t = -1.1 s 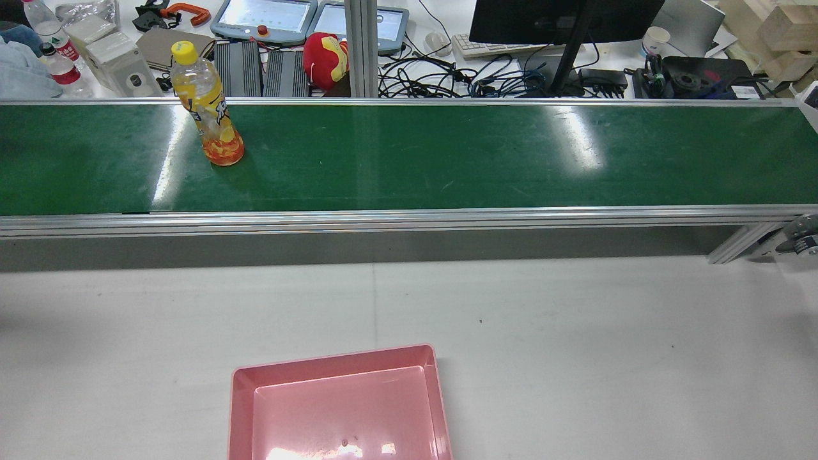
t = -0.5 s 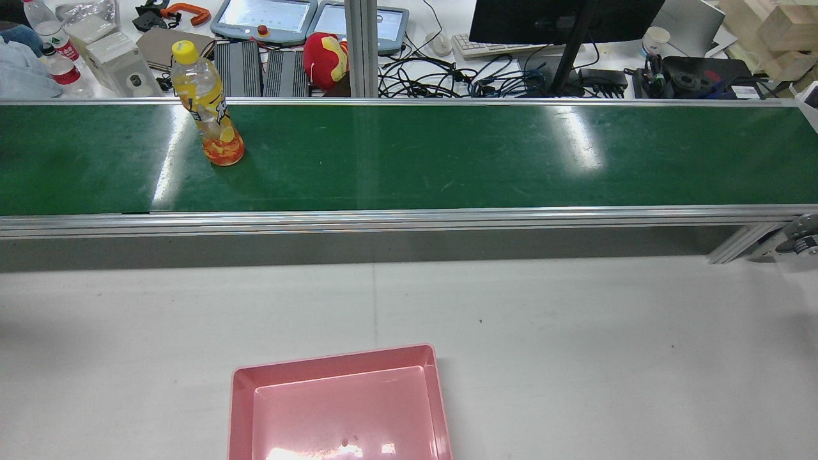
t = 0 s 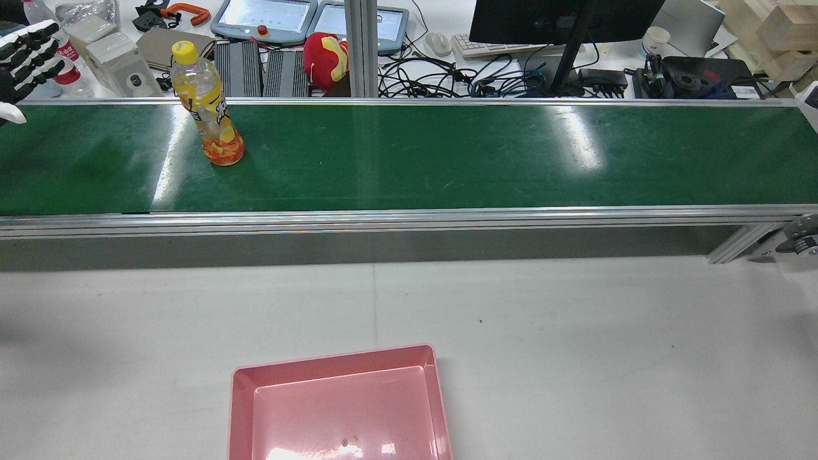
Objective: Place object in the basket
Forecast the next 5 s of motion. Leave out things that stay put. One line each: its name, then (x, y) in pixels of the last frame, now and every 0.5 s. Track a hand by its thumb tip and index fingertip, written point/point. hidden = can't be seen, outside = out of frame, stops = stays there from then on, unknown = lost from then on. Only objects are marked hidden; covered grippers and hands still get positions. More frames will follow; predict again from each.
yellow-capped drink bottle: (207, 107) (207, 107) (207, 107) (207, 107) (207, 108) (206, 109) (238, 152) (275, 202) (313, 253) (337, 317) (361, 382)
five-fingered robot hand: (24, 121)/(56, 26) (87, 139)/(115, 46) (140, 144)/(165, 52) (178, 135)/(205, 49) (204, 123)/(228, 54) (227, 116)/(244, 73) (263, 157)/(283, 115) (302, 205)/(324, 161) (341, 254)/(366, 207) (373, 333)/(396, 270) (405, 415)/(424, 334)

